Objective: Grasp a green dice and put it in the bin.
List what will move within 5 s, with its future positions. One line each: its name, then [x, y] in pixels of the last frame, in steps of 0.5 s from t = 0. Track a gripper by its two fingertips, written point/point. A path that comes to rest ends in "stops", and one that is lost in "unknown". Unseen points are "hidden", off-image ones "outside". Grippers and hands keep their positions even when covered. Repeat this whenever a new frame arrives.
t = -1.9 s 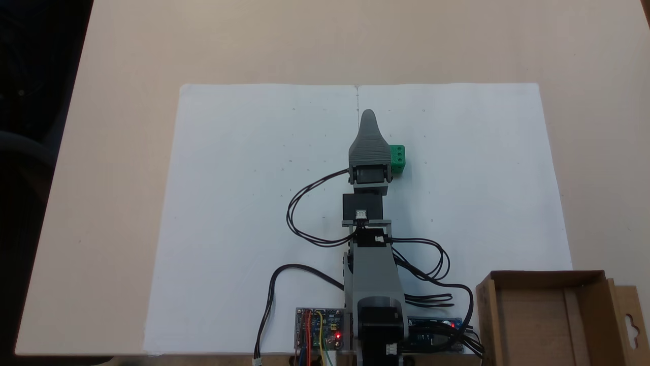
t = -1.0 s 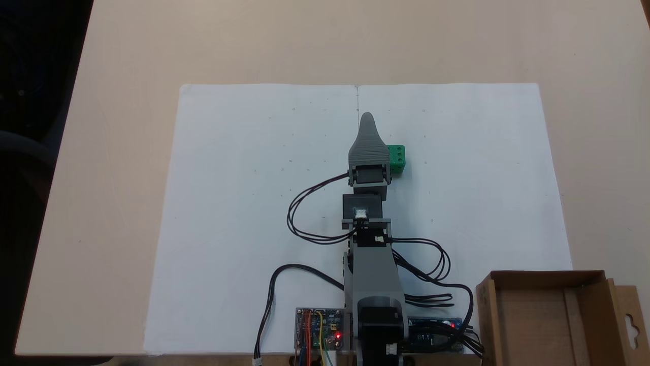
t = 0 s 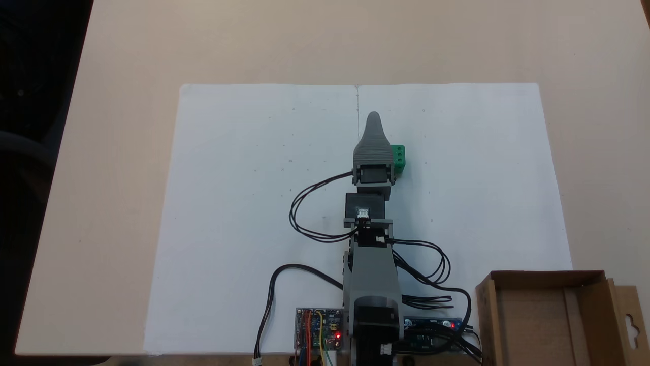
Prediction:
gripper: [376, 112]/[375, 127] [388, 80]/[385, 110] [376, 95]/[374, 133] [370, 133]/[370, 168] [379, 121]/[378, 155] [384, 122]/[383, 154] [389, 122]/[386, 153] [387, 122]/[386, 153] [390, 127]/[389, 156] [395, 130]/[393, 159] [395, 134]/[393, 162]

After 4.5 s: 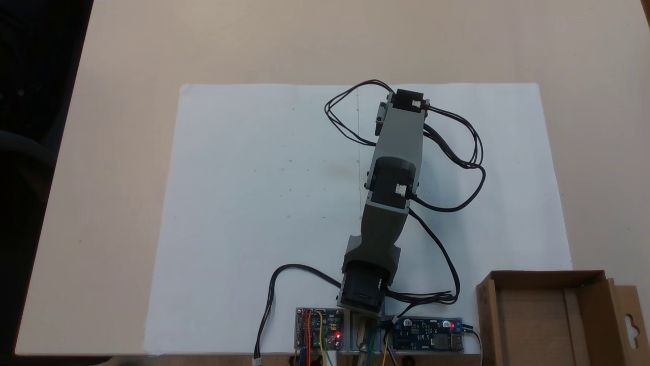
green dice: hidden hidden hidden hidden hidden hidden hidden hidden [571, 313] [563, 317] [557, 320]
gripper: [395, 130]/[393, 159] [395, 134]/[393, 162] [395, 141]/[393, 163] [394, 147]/[393, 163] [401, 132]/[399, 148] [476, 103]/[464, 119] [623, 182]/[597, 187] [641, 290]/[614, 287] [597, 303]/[573, 303] [617, 297]/[576, 299] [631, 112]/[586, 129]

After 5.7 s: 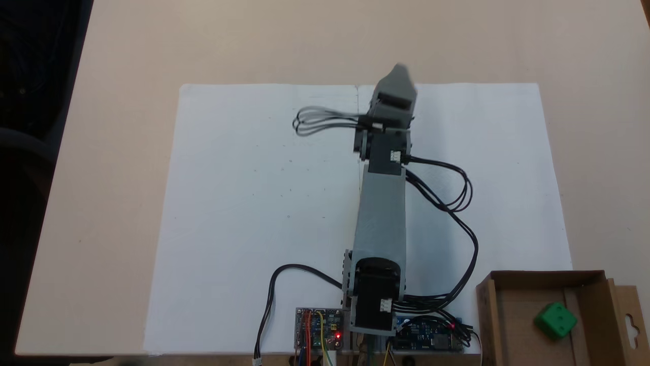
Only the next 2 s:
gripper: [394, 60]/[382, 96] [374, 104]/[370, 135] [361, 124]/[362, 148] [369, 114]/[368, 130] [373, 113]/[372, 126]

